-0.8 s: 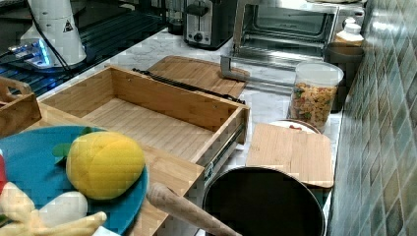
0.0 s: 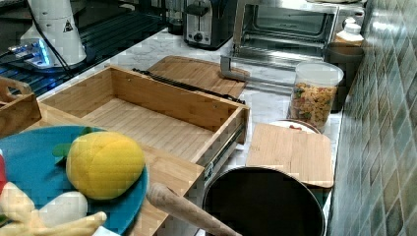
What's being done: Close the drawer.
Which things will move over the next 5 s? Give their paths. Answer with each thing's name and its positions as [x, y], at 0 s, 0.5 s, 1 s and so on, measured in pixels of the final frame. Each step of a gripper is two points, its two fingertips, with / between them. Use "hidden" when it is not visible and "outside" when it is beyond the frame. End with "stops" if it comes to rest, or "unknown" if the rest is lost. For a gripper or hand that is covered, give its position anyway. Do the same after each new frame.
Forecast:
wooden drawer with black handle: [149, 120] [149, 120] [149, 120] [149, 120] [149, 120] [146, 122] [144, 123] [136, 130] [123, 140] [97, 160] [82, 172]
black robot gripper: outside outside [198, 72]/[201, 72] [199, 77]/[202, 77] [201, 86]/[204, 86] [195, 89]/[198, 89] [189, 91]/[193, 92] [179, 98]/[183, 98] [167, 106]/[171, 107] [143, 125]/[147, 126] [129, 136]/[134, 137]

